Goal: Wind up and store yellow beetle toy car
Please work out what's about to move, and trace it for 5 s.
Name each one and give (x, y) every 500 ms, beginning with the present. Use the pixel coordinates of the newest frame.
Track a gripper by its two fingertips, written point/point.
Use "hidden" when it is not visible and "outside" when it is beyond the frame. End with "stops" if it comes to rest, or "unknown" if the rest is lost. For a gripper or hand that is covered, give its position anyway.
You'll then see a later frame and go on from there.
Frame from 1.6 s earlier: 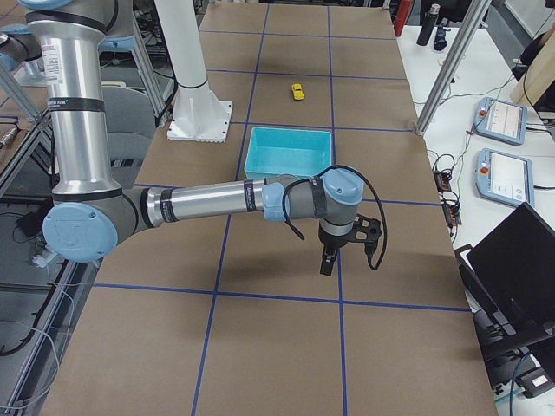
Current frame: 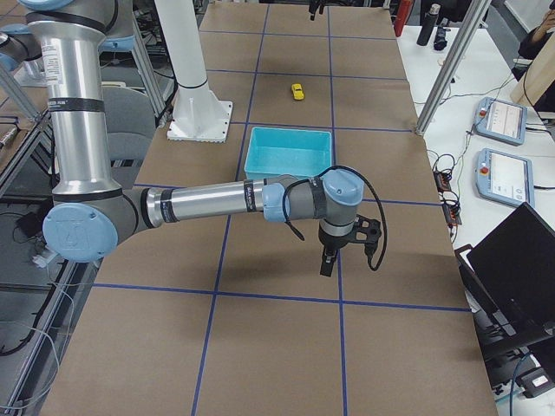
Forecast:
robot's left gripper: (318, 14)/(310, 19) (319, 42)/(306, 47) (312, 63)/(295, 68) (318, 75)/(300, 77) (321, 78)/(304, 79) (311, 83)/(293, 85) (297, 93)/(279, 94) (294, 95)/(277, 96) (303, 92)/(286, 94) (309, 91)/(292, 93) (309, 91)/(292, 93)

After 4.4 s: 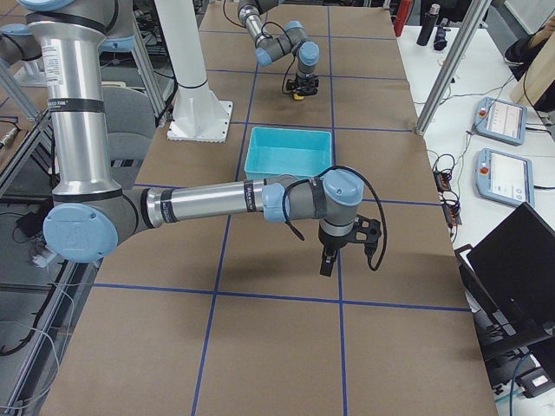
yellow beetle toy car: (297, 91) (297, 91) (297, 91) (298, 89) (299, 88) (301, 86) (307, 80) (310, 77) (308, 76) stops
robot's left gripper: (309, 91)/(292, 93) (309, 91)/(292, 93) (308, 92)/(292, 94) (306, 95)/(290, 96) (301, 96)/(292, 97) (304, 89)/(295, 90) (312, 83)/(302, 82) (313, 81)/(304, 81) (311, 81)/(302, 81) stops

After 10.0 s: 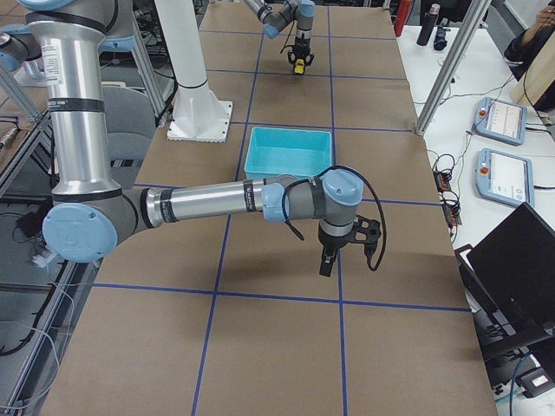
yellow beetle toy car: (299, 67) (297, 73) (295, 80) (293, 87) (291, 94) (289, 101) (287, 107) stops
robot's left gripper: (301, 73)/(292, 71) (300, 71)/(292, 70) (304, 70)/(289, 68) (305, 69)/(289, 67) (305, 69)/(289, 67) (307, 67)/(291, 66) (313, 54)/(298, 54) (323, 35)/(308, 37) (326, 19)/(313, 24) (320, 4)/(312, 11) outside
robot's right gripper: (331, 246)/(325, 273) (332, 246)/(325, 273) (332, 246)/(325, 273) (332, 246)/(325, 273) (332, 245)/(325, 273) (333, 243)/(327, 271) (346, 224)/(342, 251) (355, 172)/(355, 196) (325, 113)/(335, 129) (287, 84)/(305, 94) (271, 92)/(291, 97)

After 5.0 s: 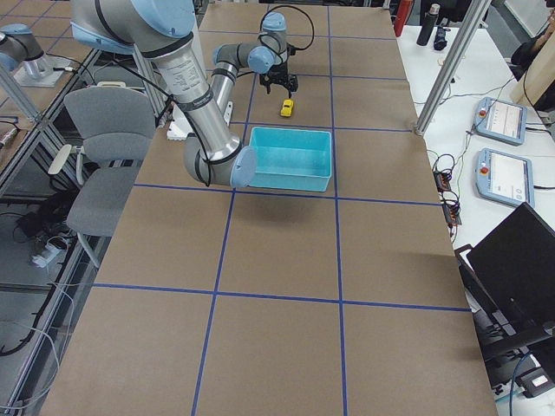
yellow beetle toy car: (287, 107) (287, 107) (287, 107) (287, 107) (287, 107) (287, 107) (286, 103) (286, 99) (294, 87) (302, 97) (305, 134)
robot's right gripper: (272, 92)/(292, 96) (268, 98)/(287, 101) (271, 101)/(289, 104) (277, 104)/(295, 105) (281, 104)/(299, 104) (282, 102)/(299, 102) (279, 105)/(297, 106) (283, 103)/(292, 104) (287, 82)/(296, 83) (305, 90)/(316, 90) (301, 129)/(313, 128)

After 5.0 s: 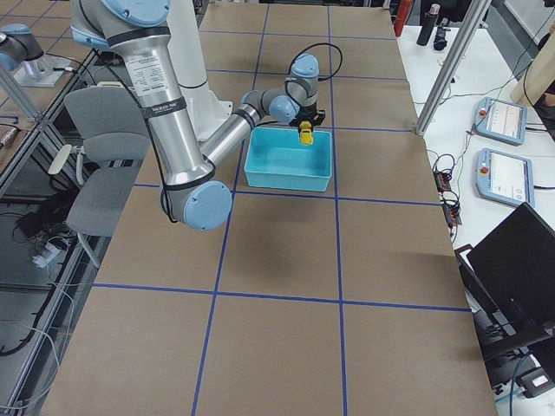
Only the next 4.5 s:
yellow beetle toy car: (305, 133) (295, 149) (290, 158) (288, 160) (287, 163) (287, 163) hidden hidden (287, 163) (287, 163)
robot's right gripper: (302, 128)/(313, 127) (289, 147)/(299, 147) (283, 156)/(293, 156) (281, 158)/(293, 158) (279, 146)/(300, 146) (300, 125)/(323, 131) (335, 169)/(347, 191) (328, 222)/(328, 250) (318, 243)/(314, 271) (315, 250)/(310, 278)

